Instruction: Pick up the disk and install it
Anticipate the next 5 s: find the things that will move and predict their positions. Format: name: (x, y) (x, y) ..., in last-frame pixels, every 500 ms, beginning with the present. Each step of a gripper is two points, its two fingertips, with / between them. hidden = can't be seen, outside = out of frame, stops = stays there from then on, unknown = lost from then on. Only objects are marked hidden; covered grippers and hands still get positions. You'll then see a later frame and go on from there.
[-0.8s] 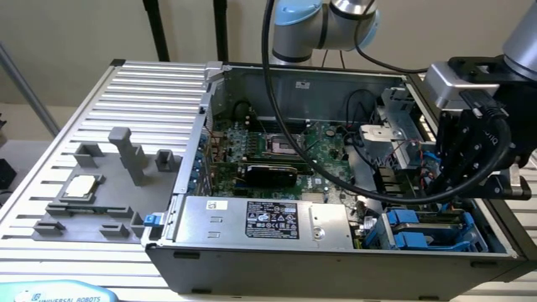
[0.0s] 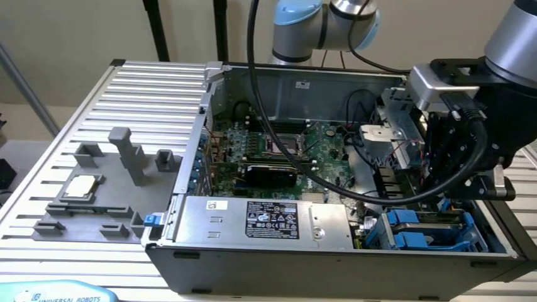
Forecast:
hard disk in blue caddy: (425, 185) (422, 186) (420, 188) (418, 190) (418, 192) (418, 194) (418, 196) stops
black robot gripper: (439, 206)/(424, 172) (437, 207)/(422, 174) (435, 209)/(421, 177) (433, 211)/(420, 179) (433, 213)/(420, 181) (433, 215)/(420, 183) (433, 217)/(420, 185) stops

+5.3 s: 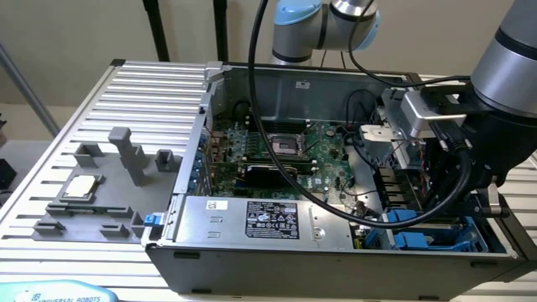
black robot gripper: (435, 219)/(421, 187) (436, 218)/(423, 187) (436, 218)/(423, 187) (435, 219)/(421, 187) (433, 220)/(419, 188) (431, 221)/(418, 189) (430, 223)/(416, 191) (428, 221)/(415, 189) (424, 219)/(411, 187) (414, 218)/(402, 185) (409, 217)/(398, 185)

